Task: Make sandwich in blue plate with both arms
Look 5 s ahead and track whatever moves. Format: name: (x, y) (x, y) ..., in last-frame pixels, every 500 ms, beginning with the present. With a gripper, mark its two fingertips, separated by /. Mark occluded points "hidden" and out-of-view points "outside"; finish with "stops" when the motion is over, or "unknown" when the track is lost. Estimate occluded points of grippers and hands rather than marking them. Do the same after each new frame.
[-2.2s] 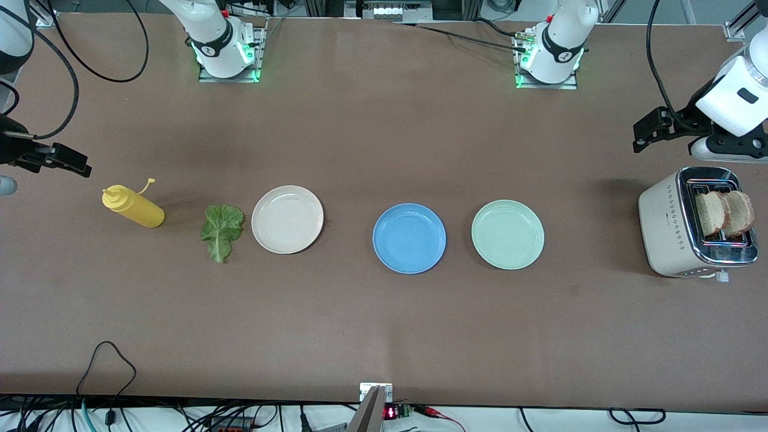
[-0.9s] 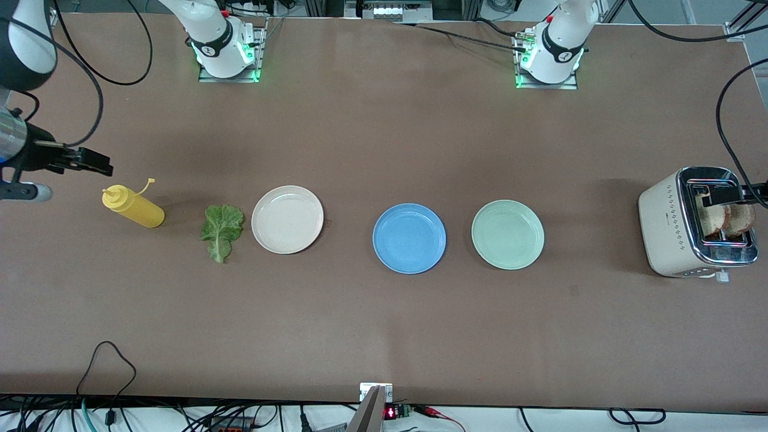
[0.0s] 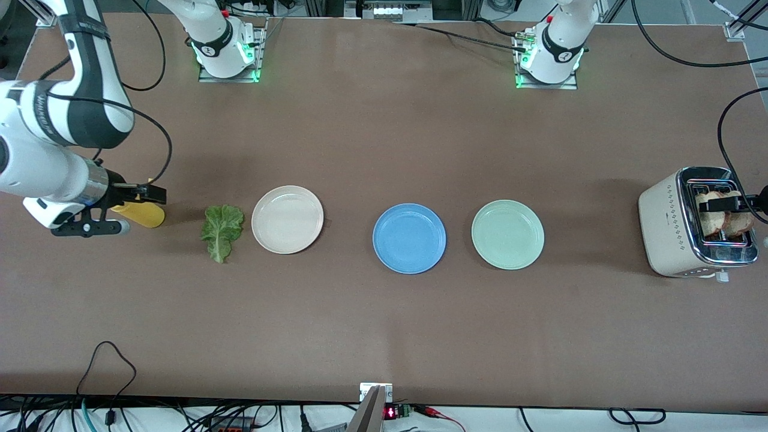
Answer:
bread slice: (713, 212) (713, 212) (713, 212) (715, 202) (698, 195) (580, 205) (470, 220) (424, 227) (408, 233) (405, 238) (410, 240)
robot's left gripper: (702, 208)/(737, 207) (696, 209)/(726, 208) (700, 208)/(717, 207) (709, 205)/(712, 205) (729, 179)/(733, 179) (582, 197)/(584, 197) (477, 212)/(479, 213) (419, 214)/(421, 214) (404, 219)/(406, 219) (408, 232)/(424, 231) (435, 238)/(458, 240)
robot's right gripper: (122, 202)/(161, 201) (150, 220)/(186, 221) (161, 236)/(194, 239) (177, 238)/(209, 240) (182, 237)/(214, 239) (184, 237)/(216, 239) (185, 238)/(217, 239) (189, 238)/(220, 240) (190, 242)/(222, 243) (196, 245)/(227, 246) (207, 250)/(223, 251)

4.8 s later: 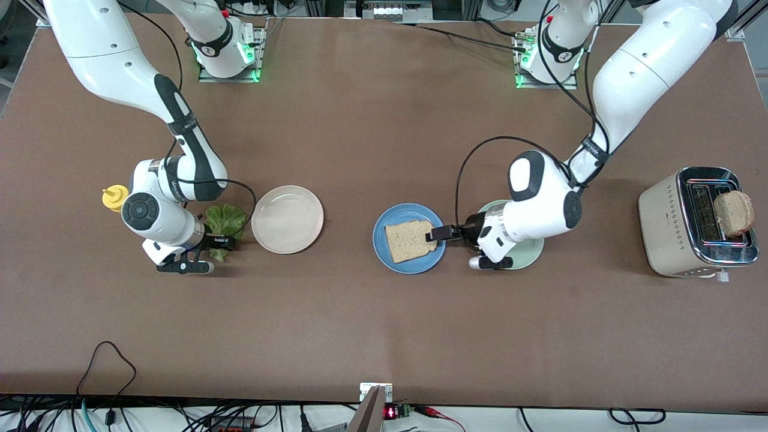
green lettuce leaf: (223, 229) (223, 228) (235, 227) (278, 225) (356, 231) (402, 234) (414, 235) (409, 234) stops
robot's left gripper: (427, 238)/(450, 239) (465, 233)/(494, 241) (539, 226)/(579, 235) (638, 215)/(685, 215) (641, 179)/(689, 179) (638, 168)/(686, 167) (637, 168)/(684, 168) (642, 171)/(689, 170) (649, 169)/(696, 167) (647, 169)/(694, 167) (652, 168)/(701, 167)
robot's right gripper: (203, 248)/(227, 248) (213, 251)/(216, 251) (214, 249)/(216, 249) (263, 241)/(264, 241) (340, 243)/(341, 244) (378, 245)/(379, 247) (394, 241)/(396, 244) (378, 240)/(391, 260) (328, 238)/(351, 261) (229, 223)/(260, 239) (98, 186)/(136, 179)

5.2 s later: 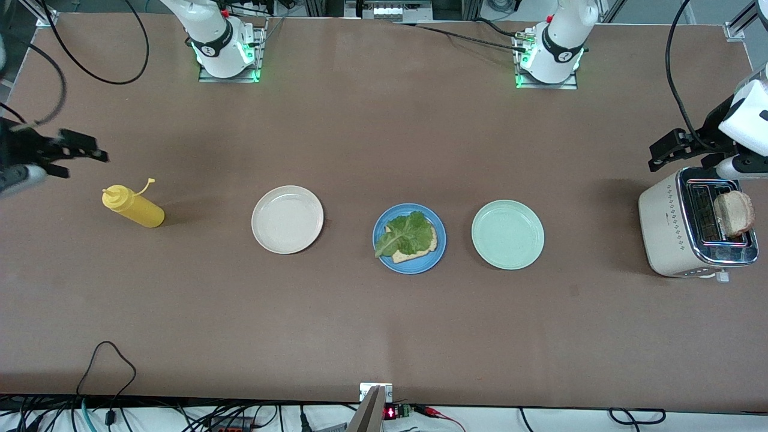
yellow mustard bottle: (134, 206) (134, 206) (134, 206) (134, 206) (134, 206) (134, 206) (136, 208) (143, 215) (178, 220) (226, 218) (269, 216)
robot's left gripper: (652, 167)/(701, 166) (650, 164)/(698, 162) (644, 163)/(693, 163) (644, 164)/(692, 163) (645, 164)/(693, 164) (645, 162)/(694, 162) (641, 154)/(690, 154) (642, 152)/(691, 152) (646, 153)/(695, 152) (653, 153)/(702, 152) (654, 152)/(703, 150)
robot's right gripper: (69, 174)/(105, 159) (14, 168)/(41, 137) (58, 193)/(74, 161) (89, 211)/(105, 181) (112, 217)/(127, 189) (124, 217)/(137, 189) (137, 223)/(149, 194) (156, 229)/(163, 210) (163, 246)/(169, 225) (211, 235)/(217, 218) (279, 217)/(286, 201)

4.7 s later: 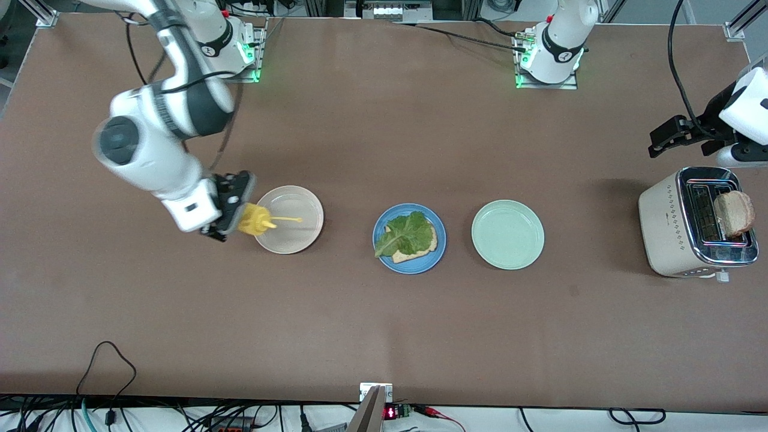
yellow mustard bottle: (246, 217) (287, 214) (327, 212) (316, 224) (242, 234) (137, 216) (116, 203) (124, 200) stops
bread slice: (734, 212) (734, 212) (734, 212) (734, 212) (734, 212) (734, 212) (734, 212) (734, 212) (738, 213) (726, 208) (648, 208)
robot's left gripper: (652, 153)/(701, 151) (655, 152)/(703, 150) (654, 152)/(703, 150) (656, 153)/(705, 151) (692, 170)/(740, 169) (731, 196)/outside (730, 200)/(766, 210) (727, 203)/(754, 211) (732, 205)/(740, 208) outside (657, 191)/(662, 194)
robot's right gripper: (238, 228)/(245, 211) (300, 218)/(307, 203) (324, 225)/(330, 211) (317, 233)/(323, 219) (228, 242)/(238, 225) (137, 229)/(143, 210) (126, 215)/(129, 199) (141, 208)/(146, 193) (145, 211)/(150, 197) (129, 218)/(140, 189) (95, 207)/(106, 178)

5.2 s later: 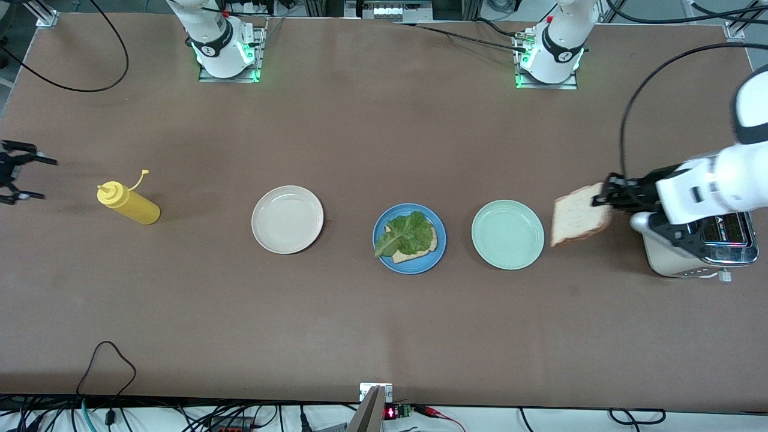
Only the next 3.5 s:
bread slice: (581, 215) (484, 230) (406, 217) (396, 219) (401, 227) (410, 235) (415, 239) (415, 239)
robot's left gripper: (595, 201)/(599, 204) (485, 224)/(489, 226) (410, 205)/(414, 206) (401, 210)/(404, 211) (408, 219)/(412, 220) (418, 228)/(431, 231) (432, 236)/(456, 244) (544, 226)/(578, 240)
robot's right gripper: (49, 196)/(60, 165) outside/(4, 141) (8, 168)/(39, 131) (54, 167)/(97, 151) (56, 162)/(101, 152) (49, 165)/(94, 157) (40, 163)/(86, 156) (54, 160)/(102, 155)

